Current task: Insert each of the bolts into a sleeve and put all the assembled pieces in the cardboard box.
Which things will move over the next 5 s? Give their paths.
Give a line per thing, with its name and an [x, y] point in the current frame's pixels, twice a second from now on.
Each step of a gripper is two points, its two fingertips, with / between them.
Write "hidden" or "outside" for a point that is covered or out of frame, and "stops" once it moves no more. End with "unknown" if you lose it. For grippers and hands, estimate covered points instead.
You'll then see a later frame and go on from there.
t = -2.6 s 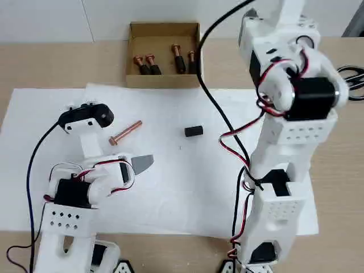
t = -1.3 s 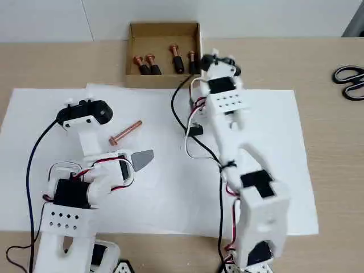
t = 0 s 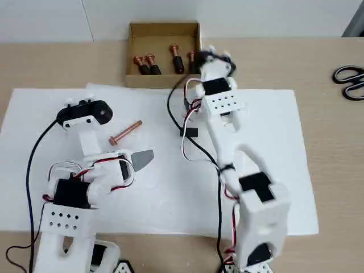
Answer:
black sleeve: [189, 133] [189, 133] [189, 133] hidden hidden hidden hidden [201, 126] [203, 119] [204, 126] hidden
left gripper: [112, 158]/[154, 151] [112, 158]/[154, 151] [71, 151]/[110, 134] [77, 154]/[116, 138] [83, 158]/[122, 143] [84, 158]/[123, 144] [84, 158]/[123, 144] [84, 158]/[123, 145] [83, 158]/[124, 150] [92, 150]/[128, 152] [105, 142]/[133, 150]
right gripper: [187, 109]/[211, 115] [192, 113]/[213, 102] [186, 136]/[192, 113] [187, 138]/[188, 115] [187, 140]/[184, 118] [188, 139]/[185, 122] [188, 138]/[186, 125] [198, 132]/[197, 121] [201, 124]/[201, 113] [202, 130]/[205, 120] [203, 124]/[207, 114]

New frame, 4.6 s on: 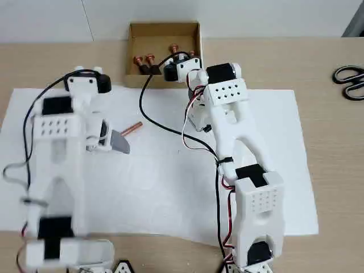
copper bolt: [125, 134] [125, 134] [127, 133] [130, 133] [132, 129] [137, 138] [140, 142] stops
black sleeve: [205, 129] hidden hidden hidden hidden [253, 71] [253, 71] [253, 71] [250, 71] [233, 72] [233, 72]
left gripper: [95, 148]/[129, 152] [107, 141]/[135, 149] [118, 135]/[139, 146] [121, 133]/[136, 143] [123, 128]/[129, 136] [128, 133]/[130, 142] [131, 128]/[135, 138] [123, 104]/[137, 109] [115, 114]/[136, 113] [118, 150]/[132, 130] [122, 154]/[136, 132]
right gripper: [202, 132]/[205, 122] [203, 122]/[208, 112] [204, 114]/[210, 104] [204, 114]/[210, 104] [228, 99]/[238, 92] [247, 82]/[260, 77] [248, 79]/[261, 75] [248, 79]/[261, 75] [245, 79]/[258, 75] [229, 80]/[242, 75] [229, 80]/[242, 75]

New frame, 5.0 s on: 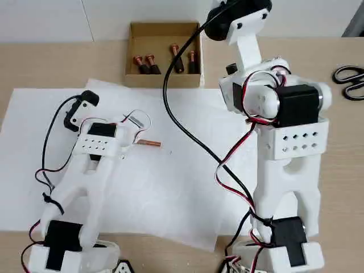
copper bolt: [141, 142] [139, 143] [138, 144] [128, 160] [121, 172] [118, 174] [117, 174] [114, 158] [110, 151] [113, 134] [111, 107]
black sleeve: [233, 72] [233, 72] [232, 72] [232, 72] [232, 72] [232, 72] [232, 72] [221, 74] [215, 91] hidden [214, 135]
white paper sheet: [150, 160] [149, 161] [149, 161] [144, 168] [141, 172] stops
left gripper: [122, 154]/[136, 132] [124, 149]/[134, 134] [126, 145]/[133, 136] [119, 156]/[127, 152] [114, 165]/[123, 164] [113, 167]/[122, 167] [113, 167]/[121, 167] [110, 147]/[119, 147] [105, 138]/[114, 138] [107, 120]/[116, 119] [103, 95]/[114, 94]
right gripper: [229, 80]/[242, 75] [229, 80]/[242, 75] [228, 80]/[241, 75] [228, 80]/[241, 74] [228, 80]/[241, 74] [228, 80]/[241, 74] [228, 80]/[241, 74] [217, 82]/[230, 77] [209, 98]/[223, 93] [214, 118]/[227, 112] [208, 134]/[222, 128]

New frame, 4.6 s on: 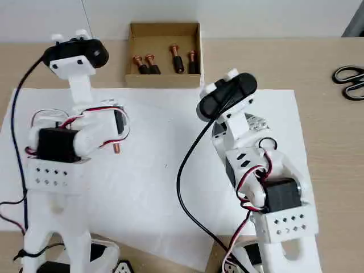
copper bolt: [114, 130] [110, 101] [127, 97] [137, 108] [167, 113] [181, 125] [178, 123] [177, 125] [179, 130] [180, 142] [185, 152]
black sleeve: hidden [214, 135] hidden [186, 146] [188, 151] [187, 158] [186, 158] [185, 157] [186, 158] hidden hidden
left gripper: [108, 115]/[117, 114] [102, 90]/[113, 89] [119, 89]/[131, 87] [129, 100]/[141, 99] [161, 106]/[173, 106] [176, 120]/[188, 120] [173, 118]/[185, 118] [171, 120]/[183, 120] [173, 126]/[185, 126] [173, 135]/[192, 138] [165, 137]/[192, 140]
right gripper: [215, 122]/[228, 116] [206, 137]/[220, 131] [180, 144]/[192, 138] [180, 147]/[192, 141] [181, 153]/[193, 146] [181, 161]/[193, 153] [179, 161]/[192, 152] [178, 161]/[191, 153] [180, 161]/[192, 153] [180, 162]/[192, 154] [182, 161]/[195, 153]

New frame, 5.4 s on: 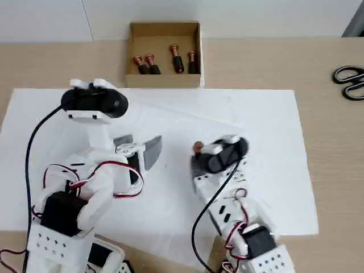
copper bolt: [198, 152] hidden hidden hidden hidden hidden [170, 63] stops
black sleeve: [200, 158] hidden hidden hidden hidden hidden [171, 66] stops
left gripper: [132, 135]/[162, 136] [130, 142]/[160, 142] [130, 142]/[160, 142] [131, 142]/[160, 142] [131, 142]/[160, 142] [115, 142]/[145, 142] [98, 142]/[129, 142] [101, 149]/[130, 148] [109, 157]/[135, 157] [116, 166]/[141, 165] [118, 167]/[142, 167]
right gripper: [193, 158]/[206, 152] [198, 91]/[211, 85] [188, 79]/[204, 70] [177, 67]/[197, 54] [167, 55]/[191, 39] [207, 62]/[251, 52] [248, 70]/[312, 66] [249, 97]/[308, 94] [239, 129]/[289, 126] [229, 160]/[269, 157] [227, 167]/[265, 164]

